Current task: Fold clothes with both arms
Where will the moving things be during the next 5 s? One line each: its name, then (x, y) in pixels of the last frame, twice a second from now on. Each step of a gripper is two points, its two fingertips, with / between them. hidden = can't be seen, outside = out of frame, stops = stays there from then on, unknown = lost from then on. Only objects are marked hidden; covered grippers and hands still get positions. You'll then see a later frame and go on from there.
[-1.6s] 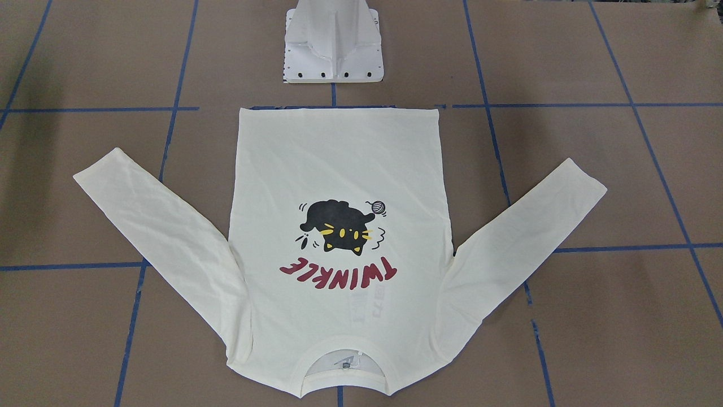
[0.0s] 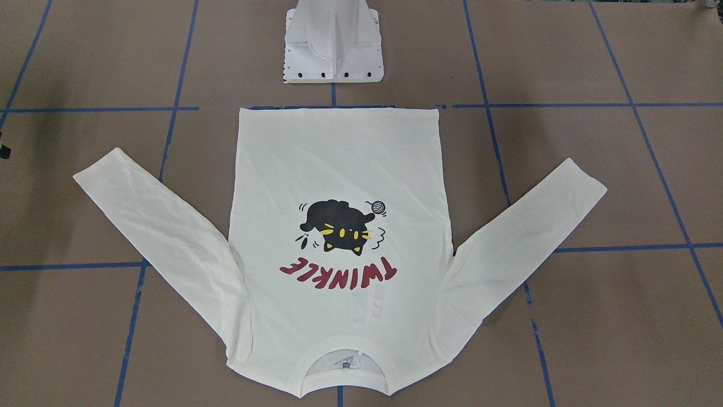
cream long-sleeved shirt: (341, 250) (341, 250) (341, 250) (341, 250) (341, 250) (342, 250) (344, 250) (346, 251) (349, 251) (355, 250) (361, 250)
robot's right gripper: (10, 156)/outside (76, 158)/(38, 161) (94, 165)/(56, 168) (95, 172)/(59, 174) (93, 176)/(58, 176) (94, 177)/(63, 177) (91, 180)/(78, 180) (105, 173)/(104, 173) (199, 192)/(198, 191) (327, 225)/(326, 224) (427, 224)/(427, 224)

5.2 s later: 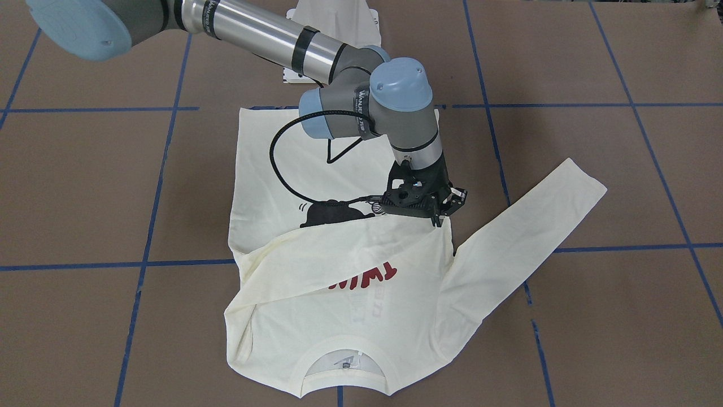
robot's left gripper: outside outside outside (689, 180)/(650, 164) (643, 184)/(610, 179) (630, 187)/(599, 185) (619, 191)/(594, 189) (613, 193)/(591, 191) (609, 192)/(591, 191) (598, 191)/(597, 191) (565, 184)/(564, 184)
robot's right gripper: (439, 224)/(438, 223) (448, 217)/(448, 217) (461, 218)/(453, 218) (470, 207)/(432, 205) (370, 188)/(333, 185) (263, 191)/(228, 187) (225, 192)/(190, 188) (221, 192)/(186, 189) (222, 193)/(186, 189) (222, 193)/(186, 189) (197, 195)/(162, 190)

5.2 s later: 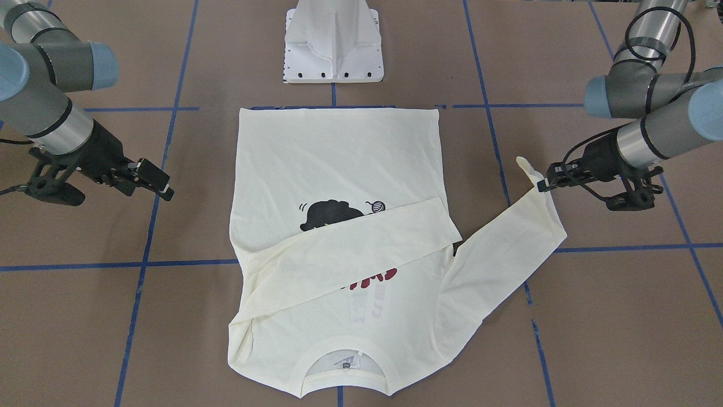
cream long-sleeved shirt: (359, 251) (352, 251) (346, 251) stops
robot's left gripper: (537, 189)/(536, 189) (435, 190)/(434, 190) (293, 199)/(292, 199) (248, 209)/(247, 209) (245, 205)/(228, 204) (316, 181)/(289, 177) (378, 178)/(351, 171) (384, 180)/(358, 173) stops
robot's right gripper: (170, 197)/(135, 193) (132, 199)/(97, 195) (120, 200)/(85, 196) (117, 201)/(83, 197) (125, 203)/(90, 198) (194, 183)/(159, 180) (254, 139)/(226, 133) (261, 129)/(237, 119) (258, 123)/(236, 113) (254, 121)/(234, 111) (247, 116)/(245, 115)

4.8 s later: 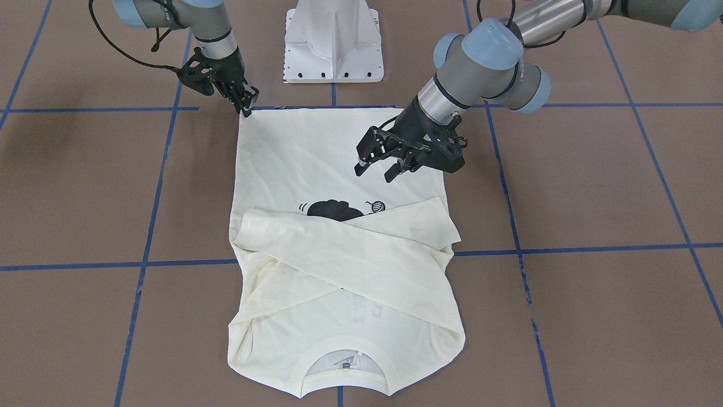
robot's left gripper: (385, 180)/(357, 173) (387, 179)/(360, 174) (410, 140)/(386, 142) (452, 118)/(430, 123) (449, 114)/(429, 120) (443, 112)/(428, 115) (437, 111)/(430, 112) (430, 105)/(430, 105) (422, 78)/(422, 78) (411, 64)/(410, 64) (421, 112)/(421, 112)
robot's right gripper: (249, 118)/(242, 114) (248, 113)/(247, 112) (246, 108)/(246, 107) (245, 107)/(244, 107) (245, 107)/(244, 106) (245, 107)/(244, 107) (245, 107)/(244, 106) (245, 105)/(244, 104) (236, 89)/(235, 89) (228, 90)/(227, 90) (222, 134)/(222, 134)

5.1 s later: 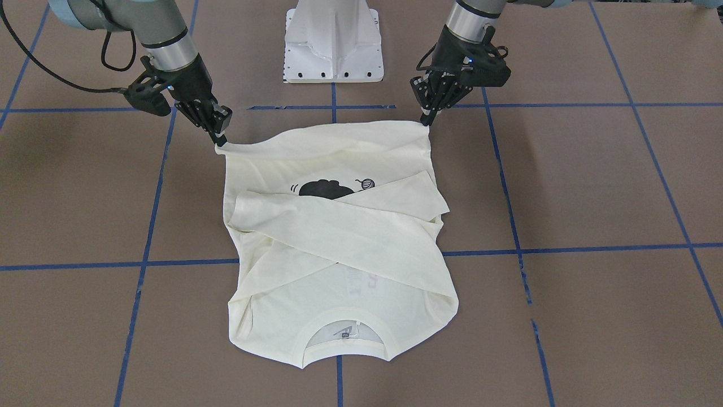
cream long-sleeved shirt: (338, 243) (338, 252) (339, 261) (339, 269) (340, 269) (341, 269) (341, 269) (341, 269) (341, 269) (340, 268) (327, 248)
robot's left gripper: (425, 124)/(424, 124) (443, 195)/(443, 195) (459, 249)/(458, 249) (465, 271)/(465, 271) (467, 275)/(466, 275) (485, 281)/(468, 286) (482, 277)/(462, 280) (478, 272)/(458, 274) (478, 271)/(458, 274) (478, 271)/(458, 274) (469, 258)/(448, 259)
robot's right gripper: (223, 145)/(222, 145) (214, 222)/(213, 221) (214, 274)/(213, 273) (218, 298)/(216, 298) (219, 309)/(217, 308) (226, 312)/(208, 301) (238, 253)/(216, 242) (240, 219)/(219, 207) (236, 216)/(216, 204) (226, 210)/(225, 210) (217, 162)/(217, 161)

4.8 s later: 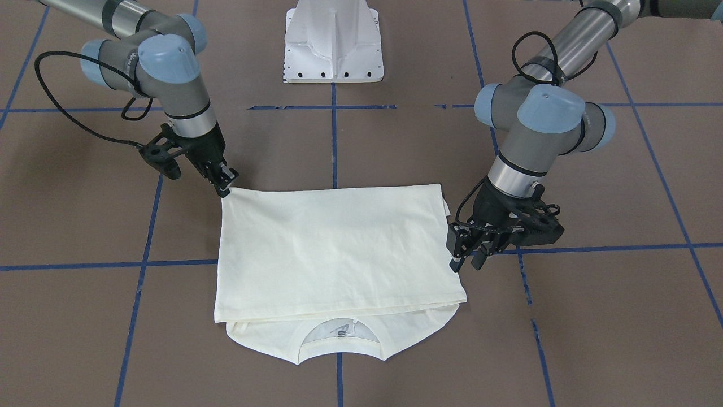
cream long-sleeved shirt: (339, 267) (310, 221) (281, 175) (265, 150) (265, 150) (265, 150) (267, 152) (280, 167) (304, 196) (328, 225) (329, 226)
robot's left gripper: (474, 267)/(454, 269) (463, 247)/(442, 246) (440, 213)/(420, 211) (415, 175)/(396, 178) (390, 149)/(372, 154) (387, 150)/(371, 155) (385, 156)/(377, 159) (398, 177)/(397, 177) (413, 250)/(412, 251) (411, 298)/(408, 299) (424, 261)/(405, 264)
robot's right gripper: (224, 194)/(224, 194) (219, 100)/(218, 100) (238, 37)/(233, 36) (243, 63)/(214, 56) (230, 116)/(203, 105) (229, 124)/(202, 112) (226, 127)/(200, 114) (227, 127)/(200, 114) (236, 125)/(209, 113) (266, 128)/(238, 118) (286, 132)/(258, 122)

